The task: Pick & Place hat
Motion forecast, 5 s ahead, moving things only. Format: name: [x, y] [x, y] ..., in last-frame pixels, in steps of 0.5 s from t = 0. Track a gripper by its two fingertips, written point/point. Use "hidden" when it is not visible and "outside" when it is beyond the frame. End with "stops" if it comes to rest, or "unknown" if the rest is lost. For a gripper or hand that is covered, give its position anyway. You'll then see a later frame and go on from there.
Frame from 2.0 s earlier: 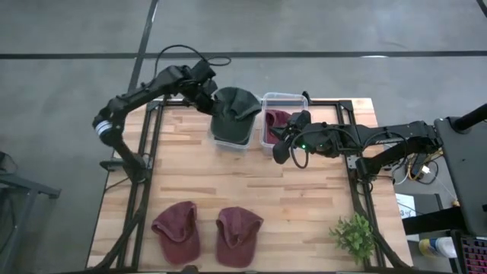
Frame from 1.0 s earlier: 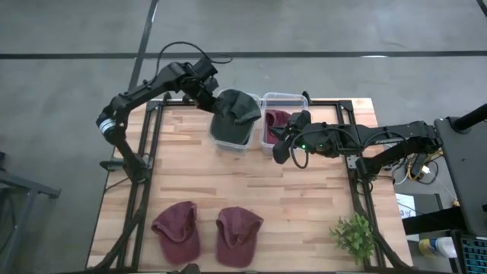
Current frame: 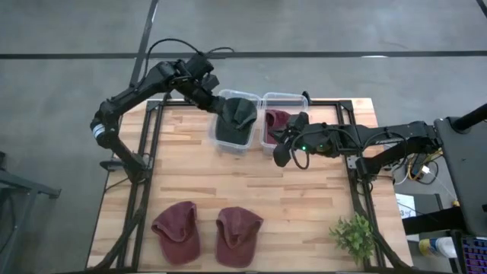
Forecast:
maroon cap: [237, 236] [237, 236] [237, 236] [237, 236] [237, 236] [237, 236] [235, 236] [234, 237] [236, 216] [264, 154] [276, 129]
robot's left gripper: [220, 110]/[223, 110] [218, 112]/[219, 113] [206, 107]/[208, 109] [204, 107]/[205, 108] stops
robot's right gripper: [268, 132]/[268, 132] [265, 164]/[265, 164] [259, 215]/[263, 214] [246, 255]/[252, 254] [251, 268]/[258, 266] [252, 252]/[259, 250] [249, 244]/[254, 242] [249, 238]/[250, 238] [253, 220]/[253, 220] [280, 165]/[280, 165] [296, 128]/[296, 128]

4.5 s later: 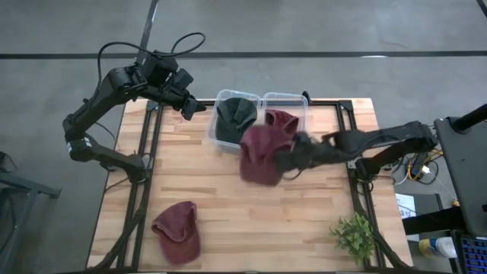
maroon cap: [264, 154] [276, 129] [288, 104] [285, 112] [282, 119] [283, 123] stops
robot's left gripper: [203, 103]/[205, 105] [203, 103]/[205, 105] [204, 103]/[206, 105] [204, 103]/[206, 105] [204, 104]/[206, 105] [204, 104]/[206, 105] [201, 108]/[203, 109] [198, 122]/[199, 124] [193, 161]/[194, 163] [200, 202]/[198, 205] [207, 210]/[205, 213]
robot's right gripper: [280, 165]/[280, 165] [296, 128]/[296, 128] [302, 114]/[302, 114] [298, 118]/[298, 118] [295, 122]/[296, 122] [292, 119]/[300, 119] [279, 115]/[287, 115] [266, 136]/[272, 134] [257, 148]/[263, 145] [254, 155]/[260, 151] [250, 157]/[257, 154]

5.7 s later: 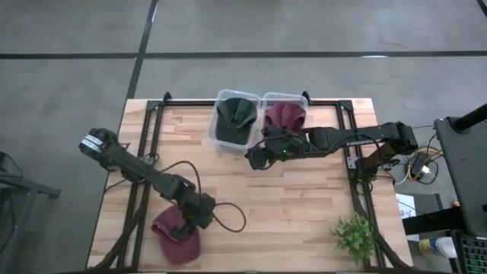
maroon cap: [178, 232] [178, 232] [180, 234] [185, 217] [191, 201] [196, 196] [196, 196] [193, 197] [195, 197] [198, 198] [199, 198]
robot's left gripper: [205, 230]/[200, 236] [203, 229]/[198, 235] [200, 229]/[200, 229] [200, 207]/[200, 207] [203, 188]/[202, 188] [211, 177]/[210, 178] [212, 183]/[212, 183] [209, 184]/[209, 184] [208, 183]/[208, 184] [213, 182]/[212, 183] [213, 182]/[213, 183]
robot's right gripper: [246, 156]/[252, 154] [245, 156]/[251, 154] [245, 157]/[251, 154] [247, 159]/[252, 155] [248, 180]/[251, 174] [231, 190]/[234, 184] [216, 193]/[220, 185] [215, 195]/[219, 187] [215, 194]/[219, 184] [216, 193]/[220, 184] [218, 190]/[218, 189]

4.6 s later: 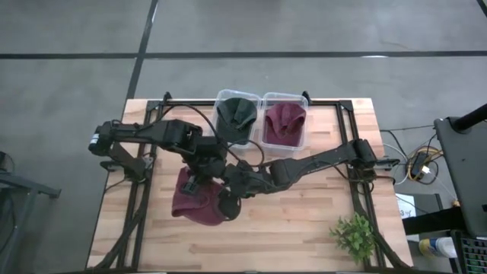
maroon cap: [199, 198] [199, 199] [196, 194] [197, 194] [226, 159] [263, 116] [278, 109] [281, 112] [282, 116] [283, 119] [283, 120]
robot's left gripper: [213, 182]/[213, 182] [213, 182]/[213, 183] [213, 173]/[213, 175] [210, 159]/[209, 161] [194, 127]/[194, 129] [182, 120]/[182, 123] [184, 119]/[184, 121] [186, 119]/[186, 121] [188, 120]/[188, 122] [192, 122]/[193, 124] [192, 122]/[192, 124]
robot's right gripper: [216, 192]/[220, 184] [218, 189]/[218, 189] [218, 190]/[218, 190] [219, 193]/[219, 192] [240, 156]/[240, 156] [278, 121]/[279, 121] [294, 117]/[294, 117] [296, 121]/[296, 121] [293, 124]/[294, 124] [289, 127]/[296, 127] [287, 116]/[297, 115]

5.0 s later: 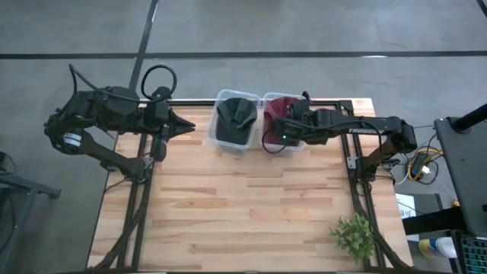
robot's left gripper: [192, 122]/[192, 124] [194, 126]/[194, 129] [195, 135]/[195, 135] [180, 140]/[180, 140] [182, 142]/[182, 142] [181, 139]/[181, 139] [183, 146]/[183, 146] [168, 141]/[168, 141] [168, 142]/[168, 142] [169, 142]/[169, 142] [177, 145]/[177, 145]
robot's right gripper: [287, 116]/[297, 115] [276, 119]/[277, 118] [242, 134]/[242, 134] [267, 128]/[267, 128] [287, 135]/[287, 135] [290, 151]/[291, 151] [291, 153]/[291, 153] [295, 157]/[295, 157] [302, 155]/[302, 155] [308, 155]/[308, 155] [309, 155]/[309, 155]

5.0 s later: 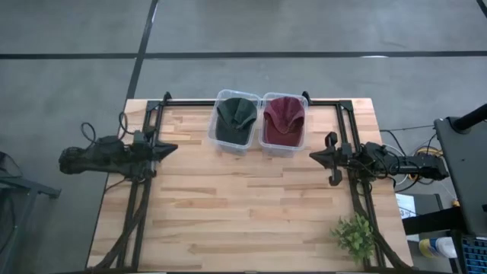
robot's left gripper: [177, 145]/[177, 145] [183, 151]/[183, 151] [189, 154]/[189, 154] stops
robot's right gripper: [309, 155]/[309, 155] [308, 163]/[308, 163] stops

